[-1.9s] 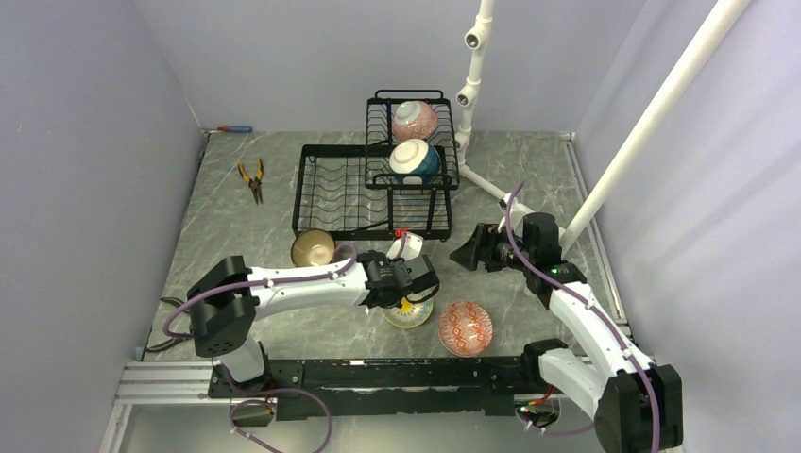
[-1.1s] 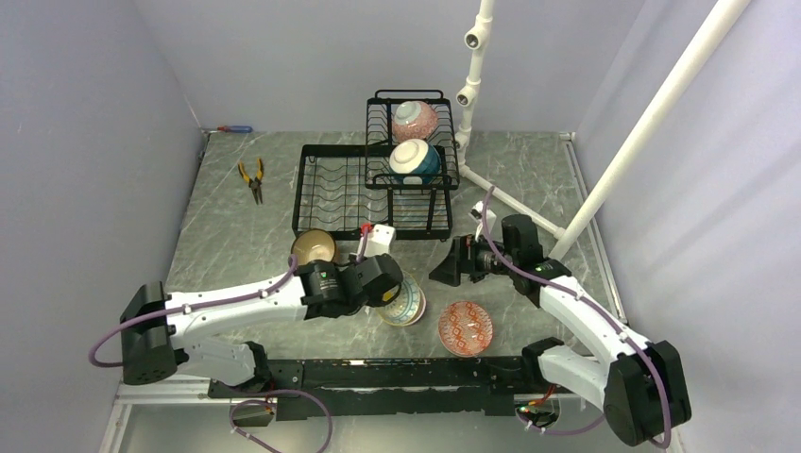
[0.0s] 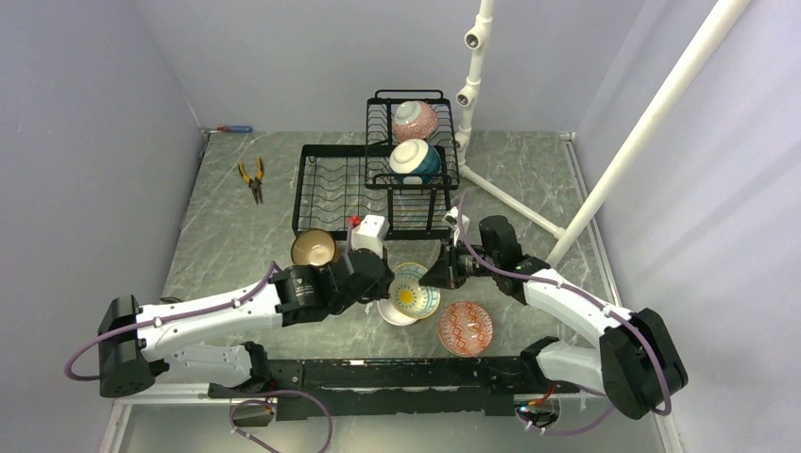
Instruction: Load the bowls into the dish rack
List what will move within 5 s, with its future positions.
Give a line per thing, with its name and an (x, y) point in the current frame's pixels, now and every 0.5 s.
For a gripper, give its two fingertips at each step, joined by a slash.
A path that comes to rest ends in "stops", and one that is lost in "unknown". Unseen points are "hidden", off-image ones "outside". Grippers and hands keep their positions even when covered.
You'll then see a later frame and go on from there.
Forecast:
yellow and blue patterned bowl: (413, 290) (419, 285) (421, 282) (421, 279) (421, 277) (420, 276) (412, 279) (389, 275) (346, 259) (329, 245) (366, 244)
robot's left gripper: (393, 275)/(393, 275) (380, 276)/(413, 283) (383, 284)/(407, 282) (405, 288)/(422, 285) (413, 284)/(427, 282) (414, 282)/(424, 280) (405, 285)/(417, 282) (379, 282)/(393, 280) (332, 265)/(349, 264) (310, 241)/(316, 242) (343, 233)/(349, 234)
robot's right gripper: (420, 280)/(421, 280) (426, 275)/(427, 275) (430, 272)/(431, 271) (429, 267)/(430, 267) (429, 267)/(430, 266) (429, 264)/(430, 263) (423, 266)/(435, 259) (419, 269)/(439, 256) (419, 268)/(440, 255) (419, 268)/(440, 255) (410, 262)/(429, 252)

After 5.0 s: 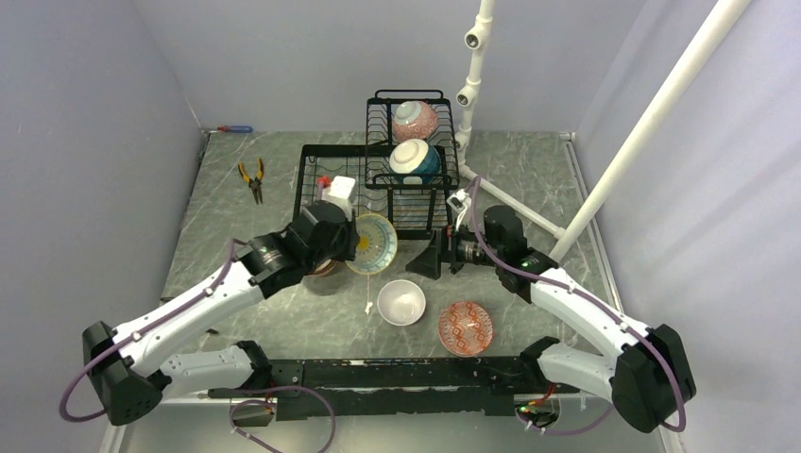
yellow and blue patterned bowl: (369, 244) (392, 257) (407, 265) (410, 269) (411, 272) (412, 274) (412, 276) (412, 276) (412, 277) (402, 281) (370, 261)
robot's left gripper: (353, 237)/(358, 238) (384, 257)/(389, 259) (372, 254)/(405, 264) (378, 270)/(405, 276) (397, 275)/(416, 282) (398, 279)/(410, 284) (389, 272)/(409, 281) (394, 274)/(411, 281) (398, 275)/(410, 280) (389, 279)/(402, 284) (351, 259)/(371, 264)
robot's right gripper: (406, 266)/(424, 256) (401, 271)/(413, 265) (408, 269)/(411, 267) (412, 267)/(415, 265) (410, 272)/(413, 270) (412, 274)/(414, 271) (410, 272)/(413, 269) (410, 273)/(412, 270) (410, 274)/(412, 271) (407, 275)/(415, 265) (406, 272)/(423, 254)

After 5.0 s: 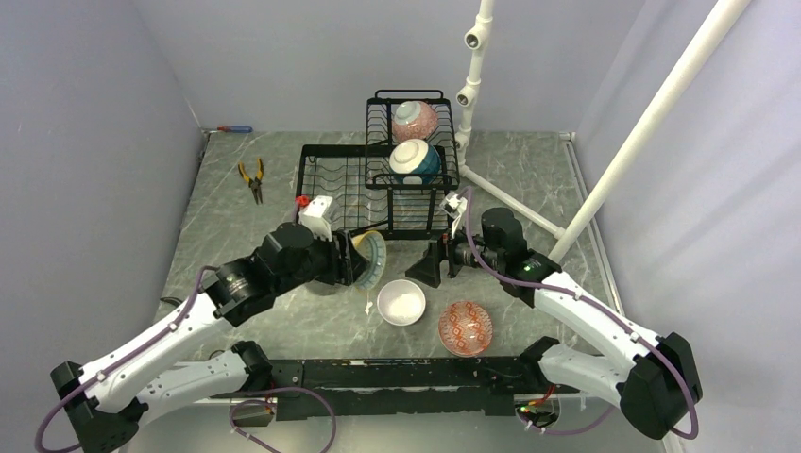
yellow and blue patterned bowl: (367, 259) (334, 234) (321, 195) (312, 160) (309, 162) (312, 160) (315, 162) (318, 165) (322, 169) (325, 172) (335, 177)
robot's left gripper: (348, 258)/(369, 262) (319, 231)/(342, 233) (304, 189)/(325, 188) (302, 159)/(324, 161) (296, 159)/(317, 162) (297, 160)/(317, 163) (300, 159)/(319, 164) (301, 158)/(319, 163) (306, 166)/(330, 173) (311, 166)/(341, 172) (319, 165)/(350, 168)

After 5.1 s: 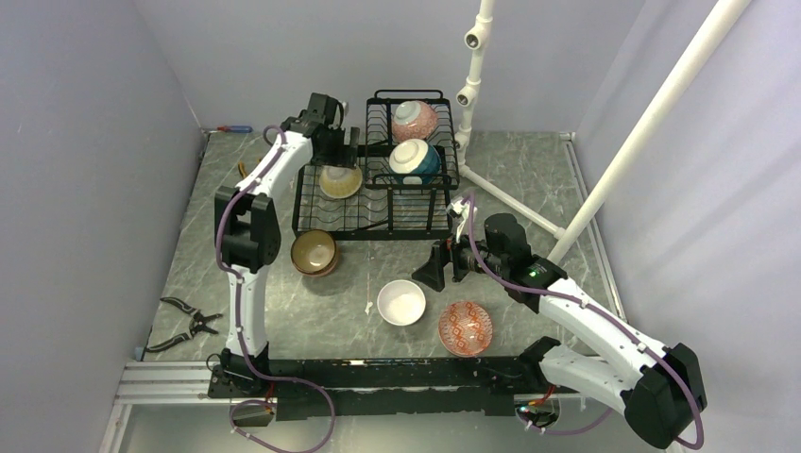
robot's left gripper: (322, 165)/(352, 168) (332, 188)/(353, 187) (357, 188)/(369, 185) (344, 188)/(352, 186) (324, 189)/(336, 186) (304, 193)/(328, 186) (305, 249)/(329, 240) (341, 282)/(367, 278) (351, 279)/(384, 281) (340, 283)/(374, 283) (338, 287)/(371, 286)
robot's right gripper: (413, 274)/(434, 256) (412, 275)/(434, 256) (412, 275)/(433, 257) (413, 276)/(434, 259) (413, 277)/(434, 259) (412, 278)/(434, 261) (411, 284)/(434, 271) (415, 290)/(440, 280) (417, 296)/(440, 287) (413, 297)/(427, 291) (415, 295)/(416, 294)

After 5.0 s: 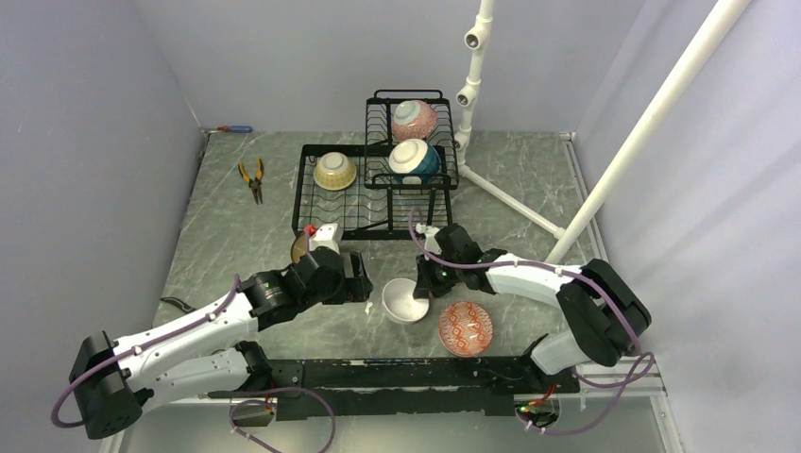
robot's left gripper: (338, 287)/(371, 286) (356, 292)/(386, 291) (383, 300)/(407, 296) (399, 295)/(416, 290) (395, 297)/(413, 290) (392, 304)/(408, 296) (392, 301)/(404, 295) (387, 300)/(401, 297) stops
robot's right gripper: (415, 295)/(416, 294) (414, 289)/(415, 288) (411, 283)/(413, 282) (410, 281)/(411, 280) (409, 280)/(410, 279) (410, 280)/(411, 279) (409, 280)/(411, 279) (402, 283)/(412, 277) (405, 283)/(406, 283) (406, 282)/(407, 282) (398, 286)/(415, 276)

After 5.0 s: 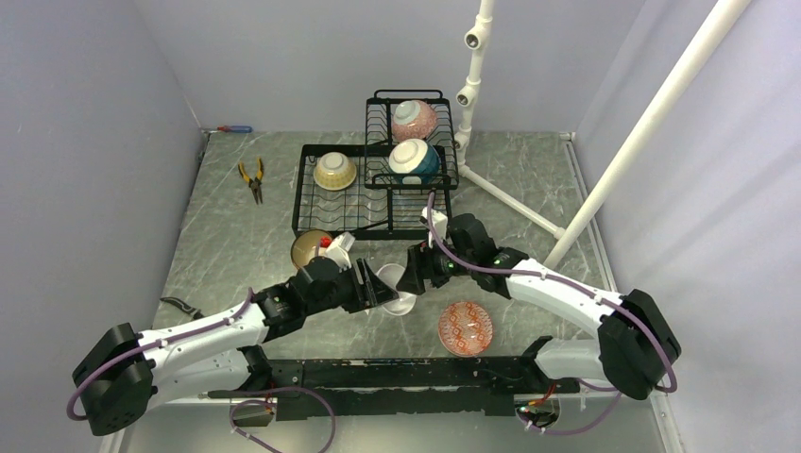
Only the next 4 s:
white bowl: (393, 289) (387, 283) (366, 255) (325, 210) (301, 181) (303, 175) hidden hidden hidden
robot's left gripper: (383, 298)/(397, 294) (380, 296)/(394, 292) (360, 267)/(371, 261) (317, 217)/(332, 211) (278, 184)/(300, 186) (288, 175)/(308, 185) (300, 170)/(316, 185) (316, 184)/(326, 202) (319, 185)/(327, 203)
robot's right gripper: (397, 286)/(416, 275) (397, 281)/(420, 268) (402, 275)/(424, 262) (403, 274)/(425, 261) (404, 275)/(426, 262) stops

